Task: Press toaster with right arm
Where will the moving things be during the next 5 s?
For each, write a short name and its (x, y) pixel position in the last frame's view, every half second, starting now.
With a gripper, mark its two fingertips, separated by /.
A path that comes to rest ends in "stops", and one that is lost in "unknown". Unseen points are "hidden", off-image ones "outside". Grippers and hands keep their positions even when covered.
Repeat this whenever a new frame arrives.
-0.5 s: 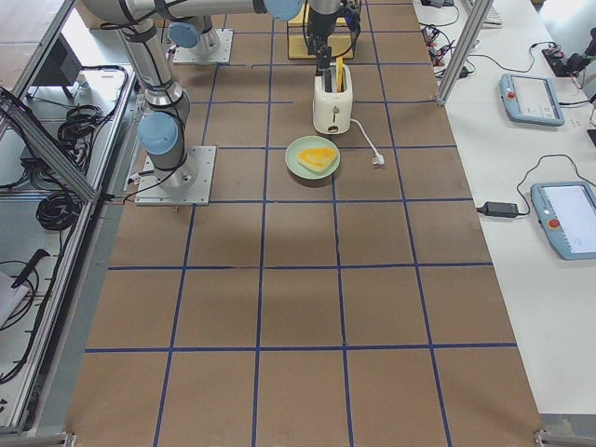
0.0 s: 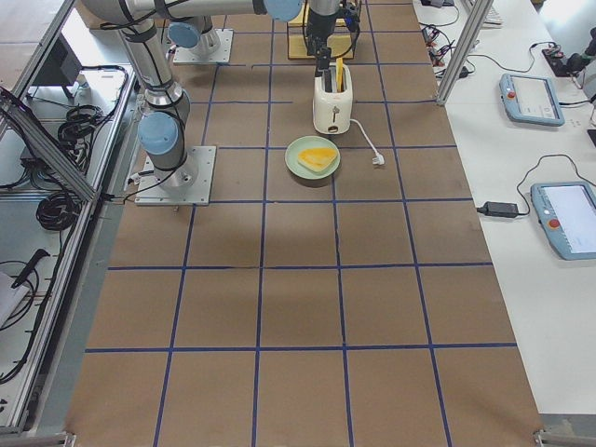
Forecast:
toaster lever: (336, 110) (336, 110) (336, 110) (336, 110) (336, 110) (336, 114) (335, 118) (335, 121) (335, 123) (336, 118) (336, 111)
robot gripper: (322, 71)/(323, 69) (326, 84)/(327, 82) (330, 97)/(332, 96) (333, 103)/(334, 103) (335, 108)/(337, 107) (335, 112)/(337, 112) (335, 117)/(336, 117) (334, 120)/(336, 120) (333, 122)/(335, 122) (335, 120)/(337, 120) (335, 110)/(337, 110)

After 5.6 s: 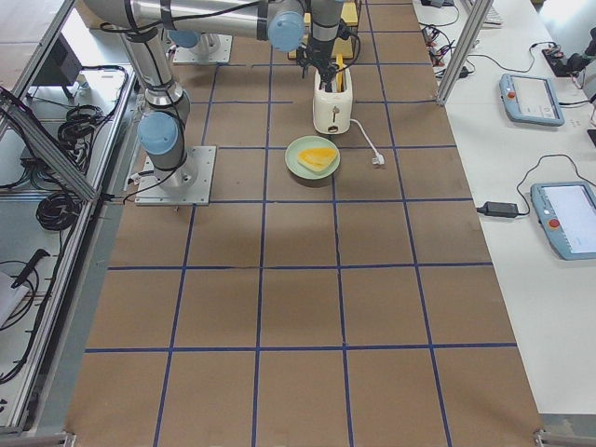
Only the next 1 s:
robot gripper: (321, 89)/(323, 88) (321, 83)/(323, 81) (321, 76)/(322, 74)

